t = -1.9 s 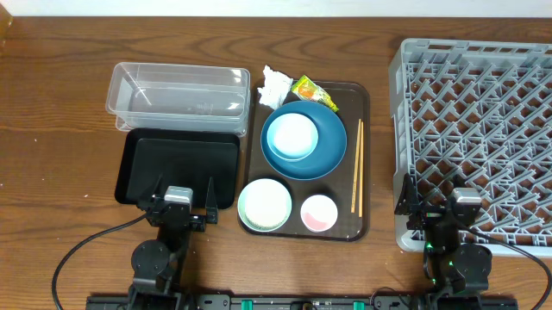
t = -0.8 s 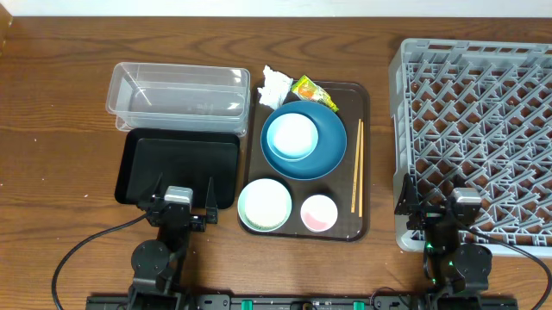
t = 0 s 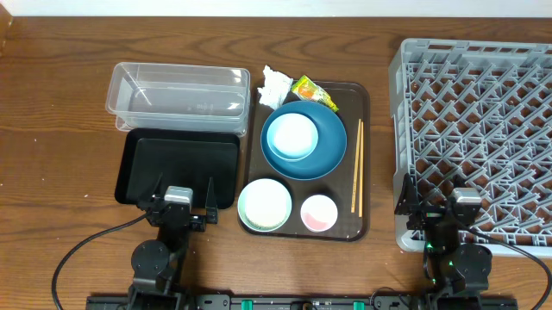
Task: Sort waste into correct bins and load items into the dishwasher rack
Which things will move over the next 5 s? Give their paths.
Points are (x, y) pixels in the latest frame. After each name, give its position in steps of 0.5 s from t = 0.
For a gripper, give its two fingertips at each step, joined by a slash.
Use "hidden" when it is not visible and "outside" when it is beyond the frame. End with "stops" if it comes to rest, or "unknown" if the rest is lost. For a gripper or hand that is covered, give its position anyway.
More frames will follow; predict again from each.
pink cup: (319, 213) (319, 213) (319, 213) (319, 213) (319, 213) (319, 213) (320, 214) (323, 221) (298, 159) (301, 169) (321, 168)
robot's left gripper: (164, 173)/(211, 180) (167, 173)/(213, 180) (200, 174)/(238, 190) (202, 160)/(242, 181) (207, 140)/(247, 149) (237, 175)/(270, 184) (296, 206)/(322, 222) (310, 215)/(311, 215) (280, 155)/(281, 155) (282, 168)/(282, 168) (280, 167)/(284, 170)
robot's right gripper: (407, 174)/(452, 175) (406, 174)/(452, 175) (395, 177)/(431, 175) (400, 179)/(444, 169) (394, 157)/(437, 155) (386, 164)/(427, 161) (381, 166)/(421, 168) (381, 166)/(421, 168) (359, 163)/(388, 145) (306, 198)/(313, 154) (301, 188)/(307, 160)

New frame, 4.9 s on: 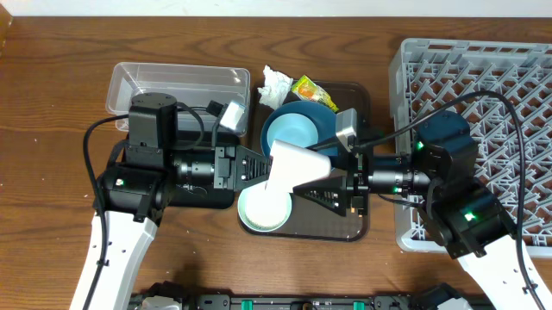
pink cup: (298, 167) (413, 173) (484, 183) (469, 191) (454, 200) hidden hidden (454, 200) stops
light blue bowl: (292, 137) (292, 137) (292, 137) (292, 137) (292, 137) (292, 137) (292, 137) (292, 140) (412, 126) (483, 117) hidden
robot's left gripper: (281, 168)/(283, 170) (274, 159)/(285, 162) (272, 159)/(284, 161) (272, 159)/(284, 162) (255, 158)/(274, 164) (191, 184)/(225, 180) (182, 187)/(222, 181) stops
robot's right gripper: (297, 189)/(301, 160) (400, 178)/(427, 177) (470, 184)/(497, 202) (445, 180)/(481, 206) (419, 159)/(449, 166) (331, 153)/(359, 147) (305, 124)/(328, 121) (312, 140)/(312, 140) (428, 119)/(428, 119) outside (547, 119)/(547, 119)

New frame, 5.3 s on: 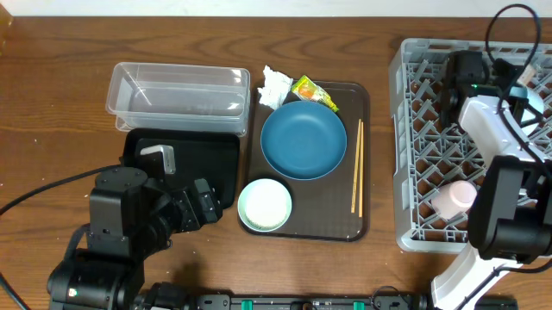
light blue bowl: (528, 110) (490, 112) (479, 115) (479, 115) (479, 115) hidden (479, 115) hidden hidden hidden hidden
dark blue plate: (304, 140) (304, 140) (304, 140) (304, 140) (323, 129) (426, 79) hidden hidden hidden (530, 101) (521, 99)
robot's right gripper: (541, 115)/(541, 115) (482, 105)/(502, 102) (415, 95)/(447, 92) (333, 136)/(358, 139) (344, 144)/(344, 144) (489, 102)/(489, 102) outside outside outside outside (537, 88)/outside

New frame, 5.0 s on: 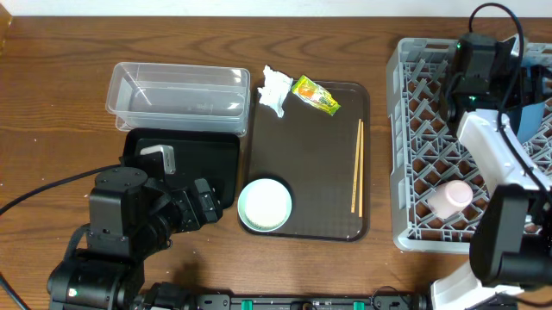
wooden chopstick: (356, 166) (356, 166) (356, 166) (356, 166) (353, 166) (351, 148) (366, 141) (386, 138) (407, 135) stops
robot's right gripper: (537, 88)/outside (449, 74)/(488, 63) (341, 134)/(366, 129) (343, 162)/(358, 163) (348, 166)/(353, 167) (348, 155)/(348, 155) (413, 120)/(413, 120) (401, 120)/(419, 118) (346, 150)/(361, 147) (353, 162)/(360, 162) (355, 159)/(355, 159)

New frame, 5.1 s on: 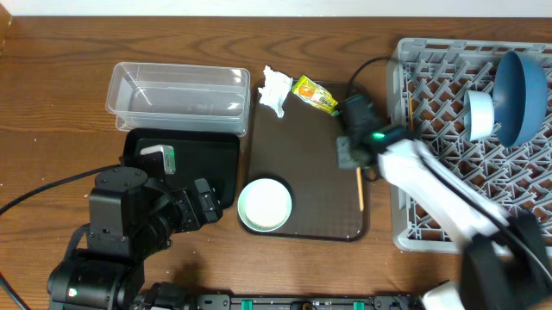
wooden chopstick: (357, 161) (380, 153) (404, 145) (413, 141) stops
robot's left gripper: (180, 187)/(224, 181) (180, 187)/(224, 181) (180, 187)/(224, 181) (180, 187)/(224, 181) (180, 187)/(224, 181) (180, 187)/(224, 181) (180, 187)/(224, 181) (180, 187)/(224, 181) (180, 186)/(224, 179) (202, 186)/(243, 178) (250, 203)/(290, 208)
robot's right gripper: (361, 145)/(361, 145) (427, 112)/(427, 112) (403, 114)/(425, 113) (379, 168)/(427, 144) (396, 193)/(448, 175) (402, 195)/(455, 179) (384, 184)/(430, 172) stops

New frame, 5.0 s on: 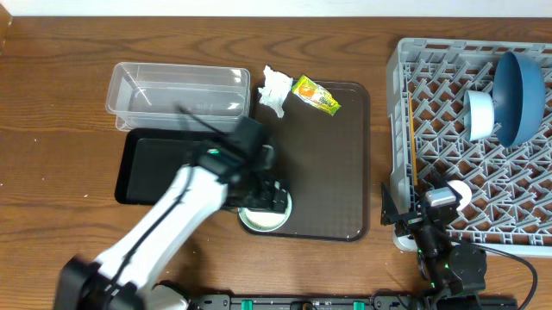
mint green bowl: (265, 205) (262, 201) (266, 195) (248, 181) (221, 165) (200, 152) (199, 153) (199, 154) (209, 152) (243, 121) (271, 81)
white rice: (267, 204) (264, 201) (267, 195) (246, 189) (216, 184) (192, 179) (191, 181) stops
robot's left gripper: (250, 203)/(290, 208) (279, 210)/(298, 217) (292, 206)/(293, 206) (262, 158)/(263, 158) (220, 146)/(221, 146) (194, 143)/(193, 142) (197, 149)/(196, 149) (194, 146)/(194, 146) (203, 149)/(203, 149) (232, 116)/(233, 116) (319, 81)/(319, 81)

